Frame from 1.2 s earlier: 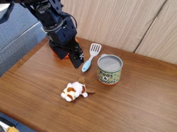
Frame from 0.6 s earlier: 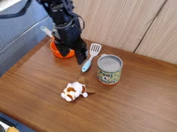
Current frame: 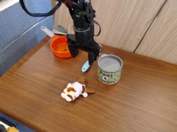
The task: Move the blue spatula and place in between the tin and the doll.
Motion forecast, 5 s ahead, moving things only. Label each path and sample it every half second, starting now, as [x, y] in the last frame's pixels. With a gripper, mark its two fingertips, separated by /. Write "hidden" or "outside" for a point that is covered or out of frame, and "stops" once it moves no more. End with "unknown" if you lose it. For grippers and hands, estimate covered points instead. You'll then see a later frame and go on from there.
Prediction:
white spatula with blue handle: [92, 57] [92, 57] [92, 57] [91, 57] [90, 51] [88, 45] [80, 52] [67, 78] [53, 104] [56, 107] [63, 91]
peas and carrots tin: [110, 69] [110, 69] [114, 64] [112, 63] [112, 65] [111, 75] [110, 90] [111, 98] [111, 105] [111, 109] [111, 111]
black robot gripper: [74, 57]/[91, 65] [76, 62]/[92, 68] [79, 64]/[93, 68] [82, 65]/[89, 68] [81, 60]/[88, 63] [77, 55]/[85, 58] [68, 64]/[78, 68] [51, 90]/[63, 95] [34, 116]/[47, 121] [42, 116]/[53, 121] [51, 100]/[61, 104]

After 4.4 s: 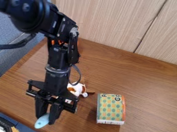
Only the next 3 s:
white spatula with blue handle: [55, 110] [62, 94] [68, 78] [75, 62] [80, 66] [83, 75] [87, 84]
peas and carrots tin: [111, 109] [111, 111] [111, 112] [111, 114] [111, 117] [112, 119] [112, 122]
white and brown plush dog: [75, 90] hidden hidden hidden hidden hidden [80, 57]
black robot gripper: [40, 119]/[51, 124] [49, 104]/[60, 108] [58, 88]/[68, 91] [67, 72]/[77, 75] [70, 76]/[79, 78] [72, 84]/[80, 87] [74, 92]/[82, 96]

